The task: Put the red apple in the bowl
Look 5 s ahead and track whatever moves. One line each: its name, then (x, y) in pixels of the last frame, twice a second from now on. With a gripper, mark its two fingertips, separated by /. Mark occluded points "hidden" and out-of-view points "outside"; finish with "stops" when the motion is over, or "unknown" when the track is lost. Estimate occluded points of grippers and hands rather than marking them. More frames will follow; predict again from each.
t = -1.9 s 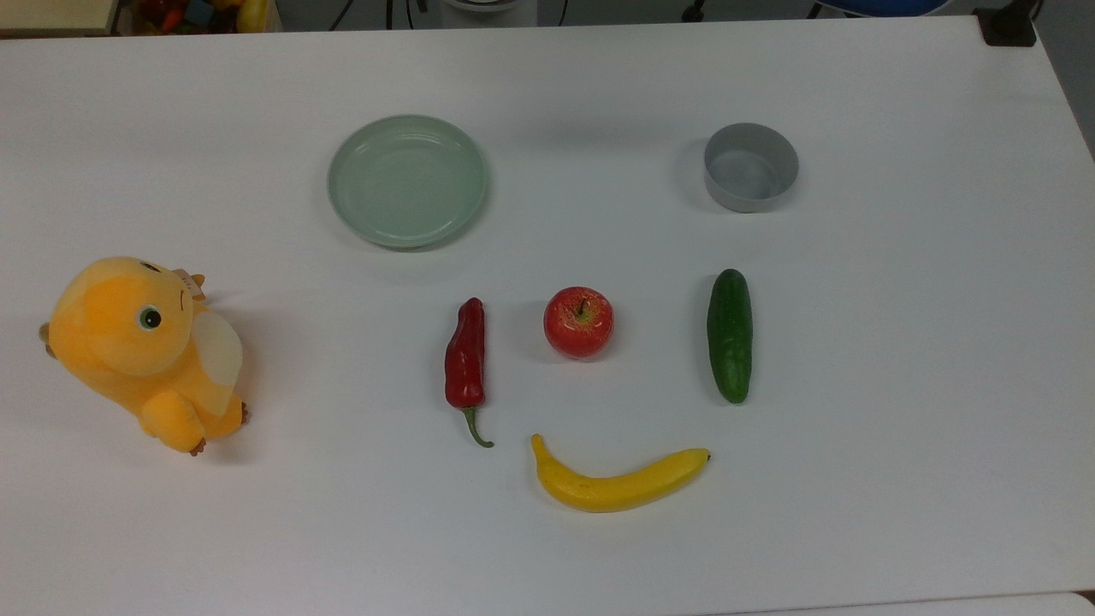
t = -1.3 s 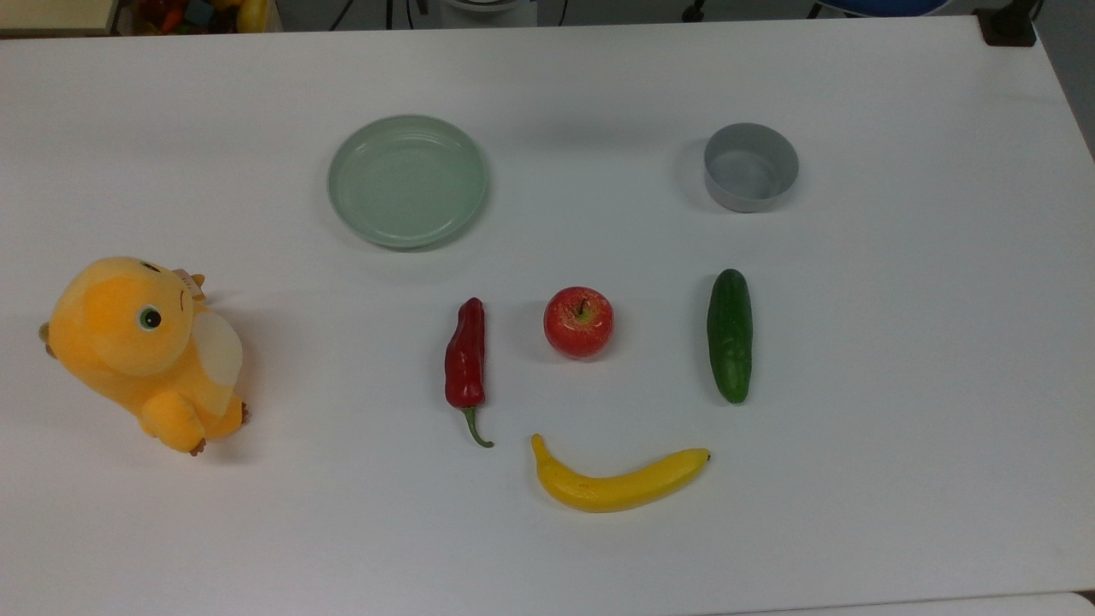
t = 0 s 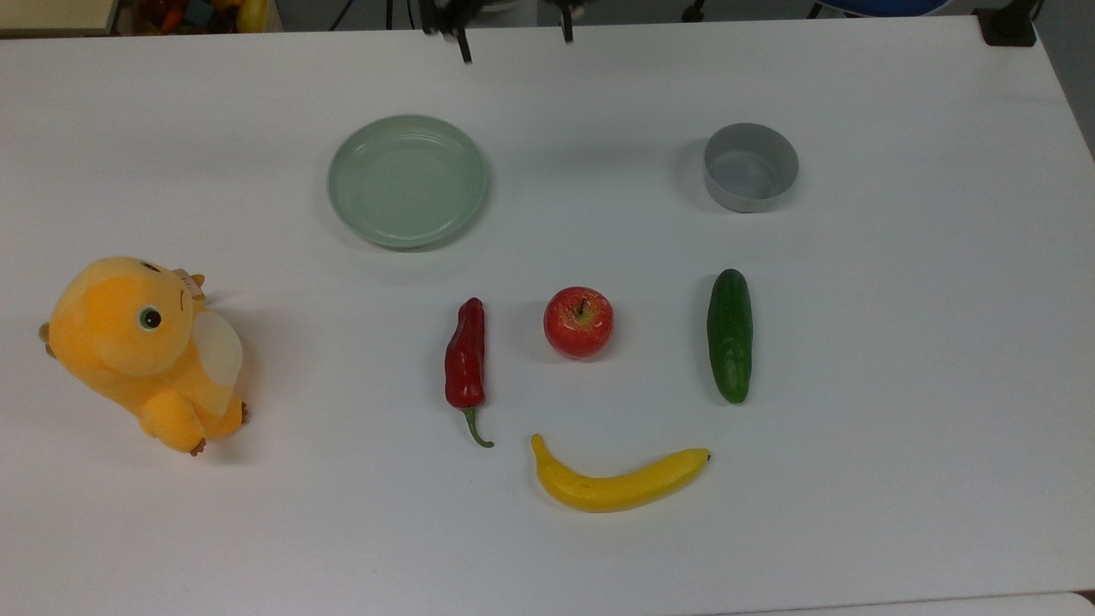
red apple: (578, 322) (578, 322) (578, 322) (578, 322) (578, 323) (578, 325) (585, 302) (595, 211) (640, 66) (721, 40) (751, 98)
black two-finger gripper: (467, 62)/(568, 41) (510, 174)/(612, 156) (525, 272)/(620, 259) (532, 314)/(621, 301) (538, 325)/(618, 311) (543, 328)/(614, 315) (551, 307)/(622, 293) (558, 213)/(634, 197) (601, 70)/(681, 52) (686, 45)/(760, 21) (718, 103)/(785, 80)

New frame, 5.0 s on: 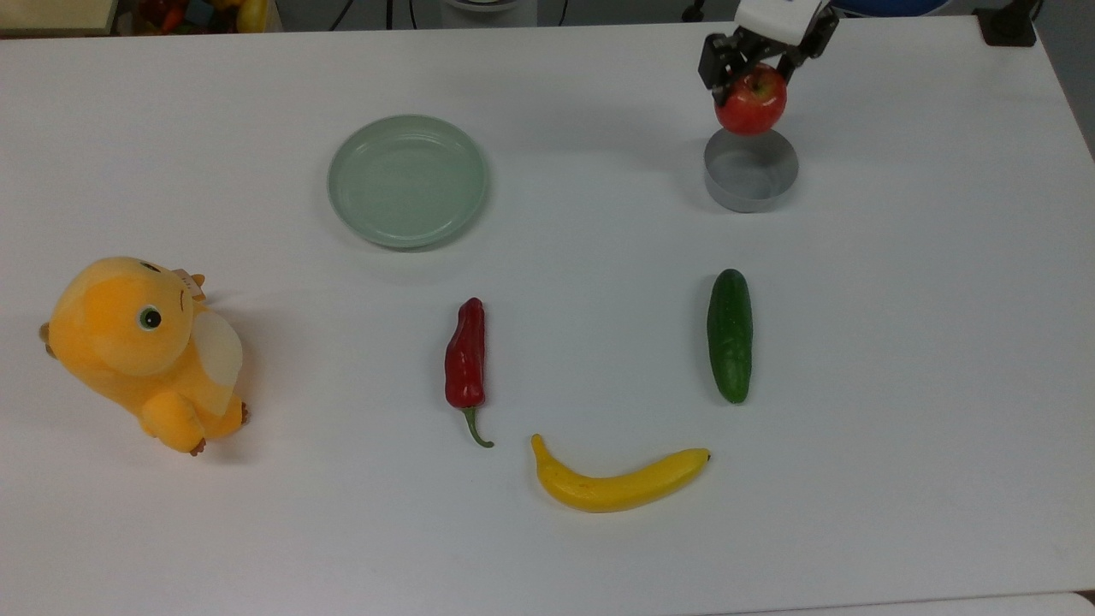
red apple: (751, 99) (766, 141) (764, 158) (759, 163) (753, 169) stops
black two-finger gripper: (719, 104)/(785, 80) (735, 146)/(798, 122) (731, 163)/(796, 140) (726, 156)/(797, 138) (721, 135)/(797, 121) outside outside outside outside outside outside

